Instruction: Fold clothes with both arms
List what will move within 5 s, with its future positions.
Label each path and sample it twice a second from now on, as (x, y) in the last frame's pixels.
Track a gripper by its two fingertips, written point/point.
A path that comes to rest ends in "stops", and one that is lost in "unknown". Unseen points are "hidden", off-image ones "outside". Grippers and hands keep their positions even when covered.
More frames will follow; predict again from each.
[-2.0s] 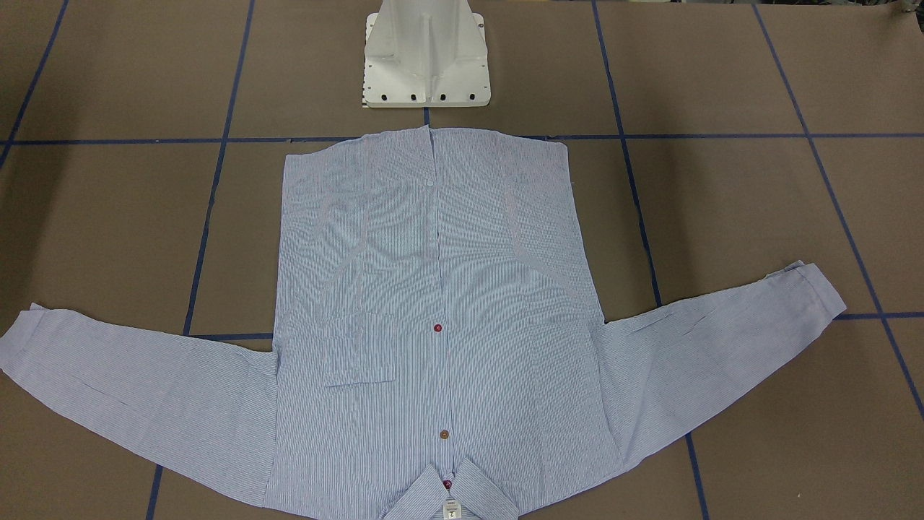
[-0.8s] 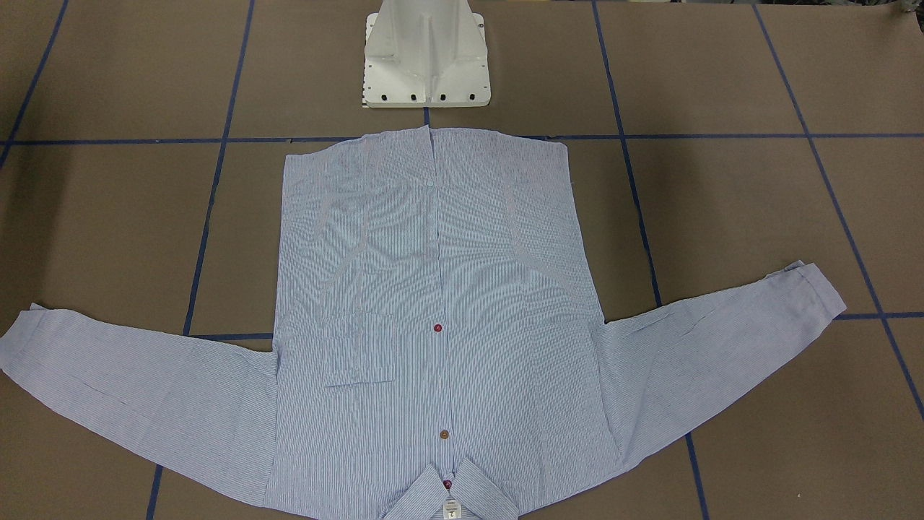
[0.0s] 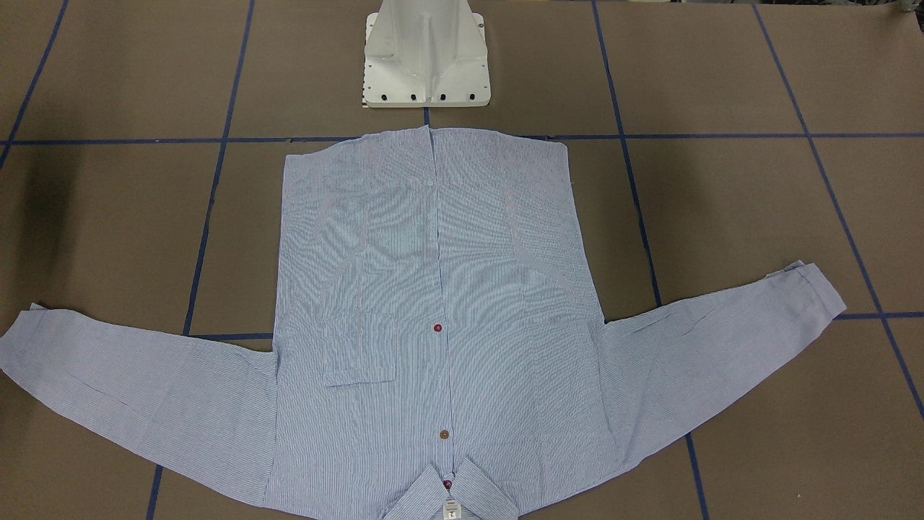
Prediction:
light blue striped shirt: (430, 345) (430, 345) (430, 345) (430, 345) (430, 345) (430, 345) (433, 345) (451, 342) (470, 339) (475, 336) (480, 334)
robot's right gripper: outside (21, 296)/outside (44, 307)/outside (49, 313)/(4, 316) (46, 317)/(22, 319) (38, 321)/(35, 321) (51, 319)/(50, 319) (149, 320)/(147, 321) (331, 337)/(329, 338) (449, 344)/(447, 345) (473, 343)/(472, 343)

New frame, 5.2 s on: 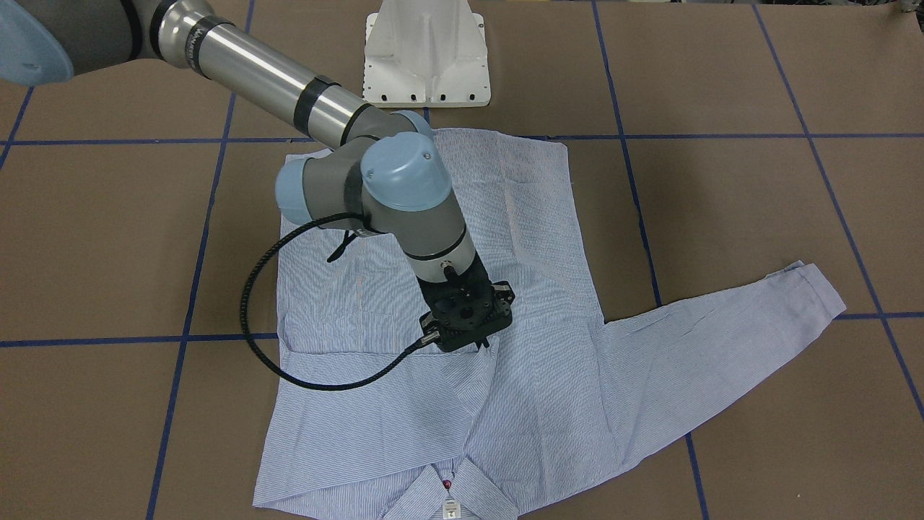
robot's right gripper: (482, 344)/(481, 345) (500, 344)/(498, 346) (539, 331)/(505, 344) (535, 340)/(483, 358) (514, 369)/(460, 380) (506, 372)/(453, 380) (514, 369)/(461, 377) (526, 360)/(474, 369) (526, 359)/(474, 369) (549, 352)/(497, 365) (596, 326)/(543, 345)

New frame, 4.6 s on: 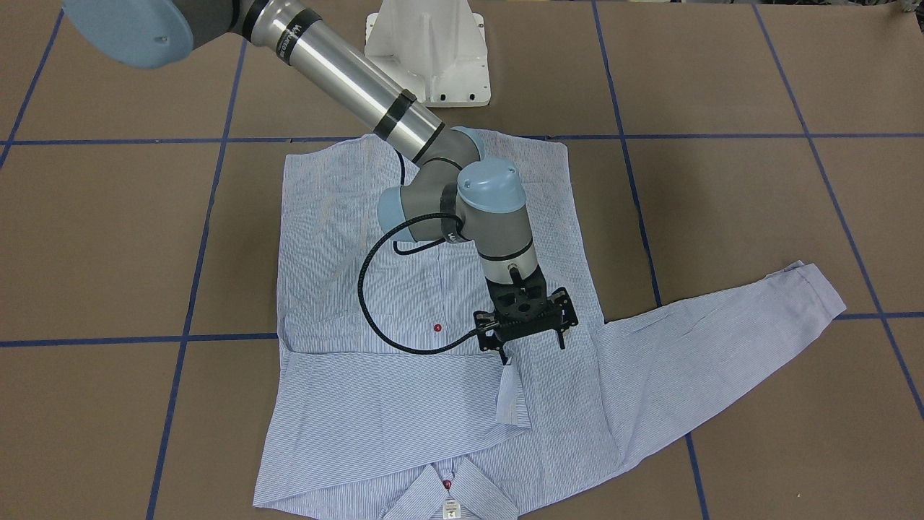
robot's left gripper: outside outside outside outside outside/(911, 266) (867, 266)/(834, 280) (855, 273)/(826, 286) (846, 277)/(823, 287) (837, 278)/(816, 286) (834, 278)/(814, 286) (825, 278)/(808, 285)
robot's right gripper: (559, 348)/(507, 363) (604, 318)/(551, 338) (609, 306)/(556, 323) (572, 278)/(512, 286) (434, 260)/(368, 263) (309, 263)/(236, 272) (274, 267)/(201, 279) stops

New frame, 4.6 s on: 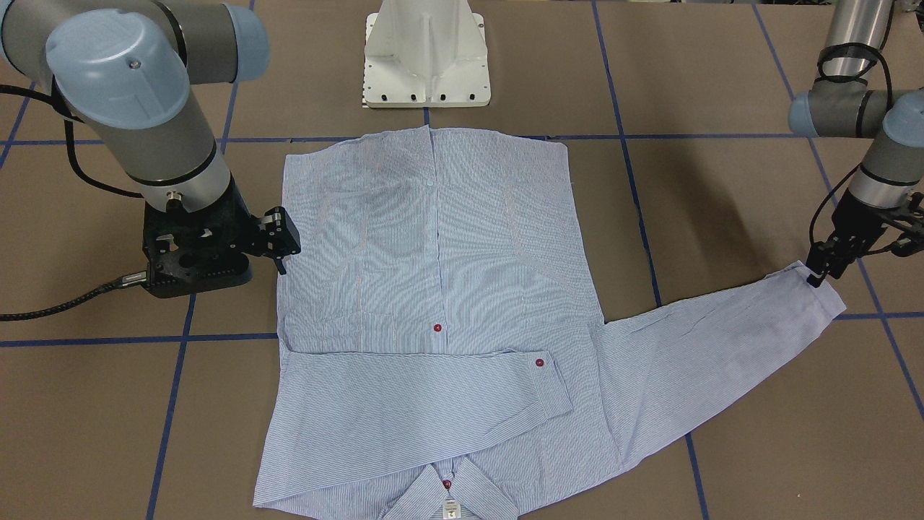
light blue striped shirt: (482, 334) (482, 334) (482, 334) (483, 333) (477, 332) (455, 331) (445, 330) stops
robot's left gripper: (832, 278)/(812, 286) (824, 278)/(807, 285) (809, 281)/(809, 281) (814, 275)/(813, 275) (811, 286)/(811, 287) (659, 275)/(658, 275) (509, 326)/(509, 326) (459, 340)/(459, 341) (438, 367)/(438, 367) (410, 369)/(410, 369) (377, 338)/(376, 339)
robot's right gripper: (280, 269)/(208, 282) (278, 269)/(206, 282) (277, 270)/(205, 282) (258, 267)/(186, 278) (191, 270)/(117, 280) (105, 264)/(29, 278) (87, 262)/(11, 277) stops

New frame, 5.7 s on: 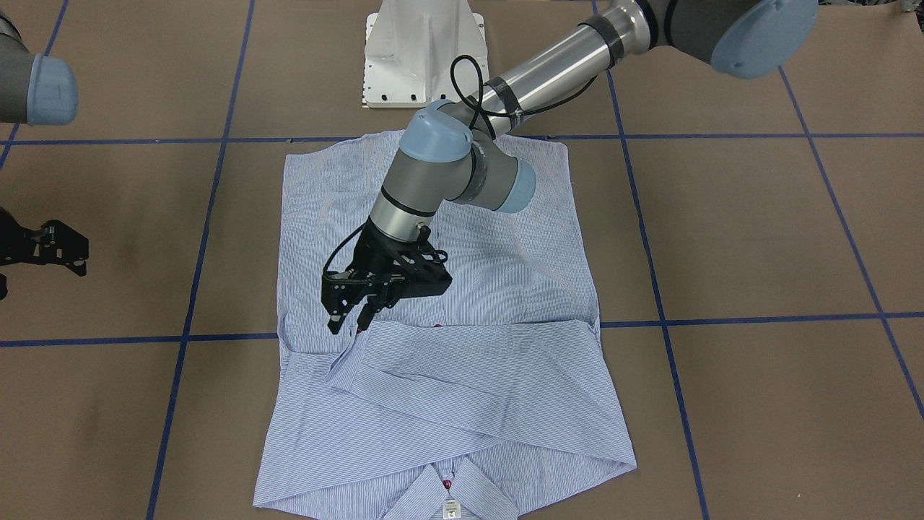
robot's left gripper: (357, 329)/(334, 332) (361, 319)/(308, 315) (416, 290)/(366, 286) (497, 237)/(446, 231) (540, 218)/(489, 211) stops
robot's right gripper: (81, 271)/(8, 285) (82, 276)/(10, 291) (114, 251)/(46, 264) (223, 211)/(170, 221) (300, 172)/(253, 179) (310, 161)/(267, 165) (314, 157)/(275, 160) (313, 157)/(281, 159) (307, 155)/(291, 156) (303, 156)/(290, 157) (296, 158)/(295, 158)

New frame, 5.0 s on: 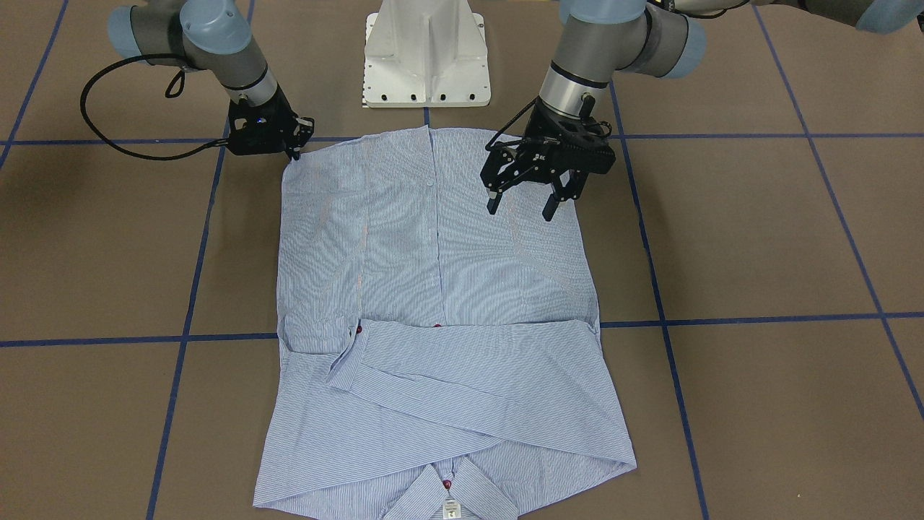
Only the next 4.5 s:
robot's left gripper: (543, 221)/(492, 214) (550, 218)/(500, 213) (575, 190)/(530, 191) (580, 160)/(540, 165) (566, 142)/(531, 149) (569, 143)/(537, 150) (572, 146)/(541, 154) (573, 150)/(547, 158) (570, 151)/(548, 157) (563, 153)/(553, 156)

